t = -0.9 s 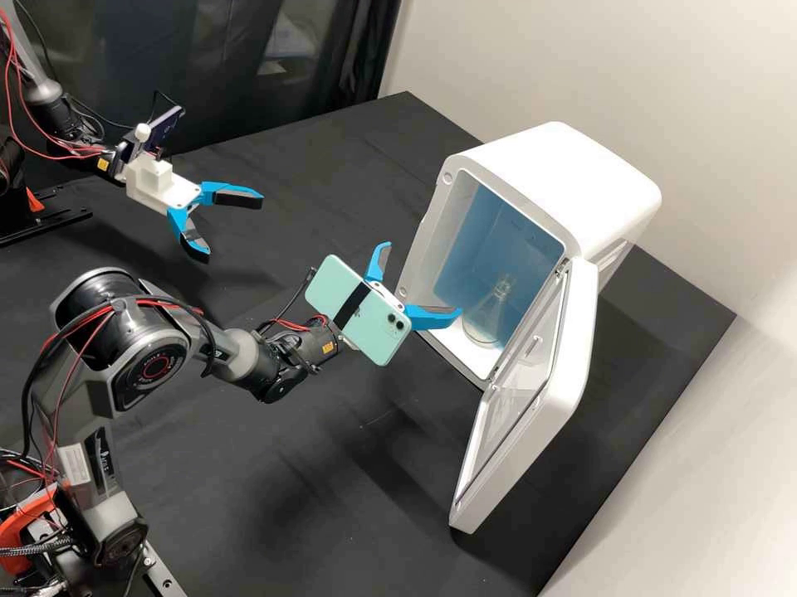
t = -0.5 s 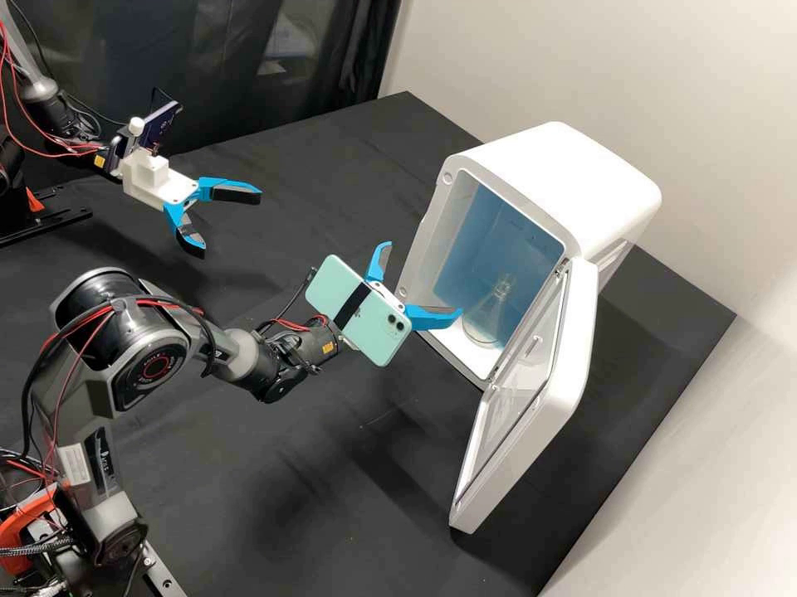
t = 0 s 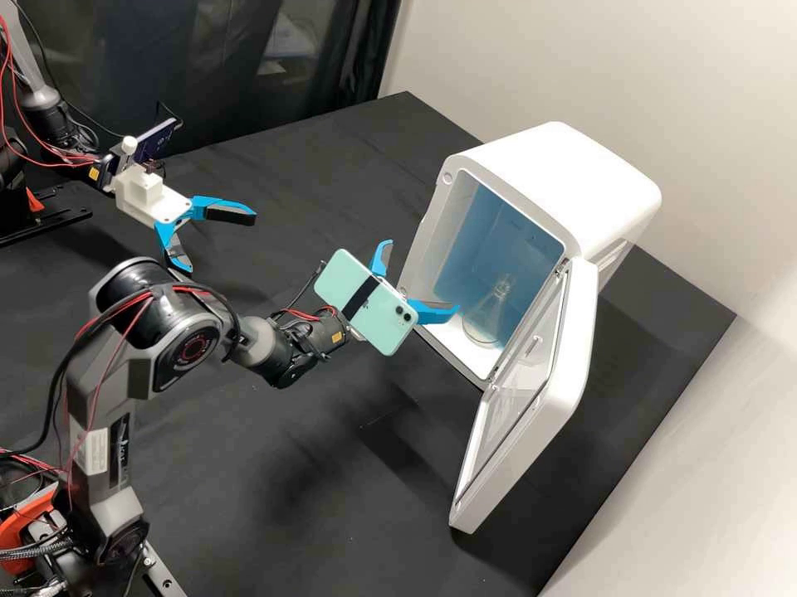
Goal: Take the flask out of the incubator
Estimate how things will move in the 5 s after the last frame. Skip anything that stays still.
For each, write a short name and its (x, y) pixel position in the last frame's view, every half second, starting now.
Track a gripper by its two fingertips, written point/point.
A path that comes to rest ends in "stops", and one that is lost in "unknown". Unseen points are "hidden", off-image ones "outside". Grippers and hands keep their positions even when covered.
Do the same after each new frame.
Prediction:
right gripper: (391, 241)/(458, 308) (400, 249)/(462, 314) (409, 259)/(467, 323) (415, 275)/(472, 339) (422, 290)/(477, 354) (433, 296)/(487, 358) (448, 297)/(500, 358) (459, 298)/(508, 357) (468, 296)/(515, 354) (476, 291)/(520, 348) (479, 288)/(524, 343)

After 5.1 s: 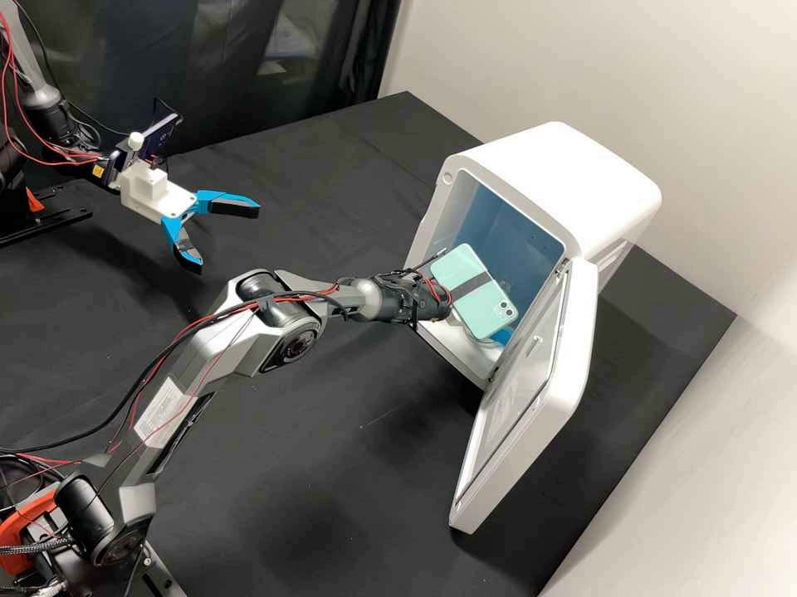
right gripper: (479, 287)/(524, 342) (481, 281)/(525, 335) (477, 280)/(522, 332) (468, 280)/(513, 333) (467, 283)/(508, 332) (470, 290)/(505, 330) (473, 293)/(502, 327) (473, 294)/(501, 326) (473, 293)/(501, 325) (470, 296)/(497, 329) (464, 306)/(494, 345)

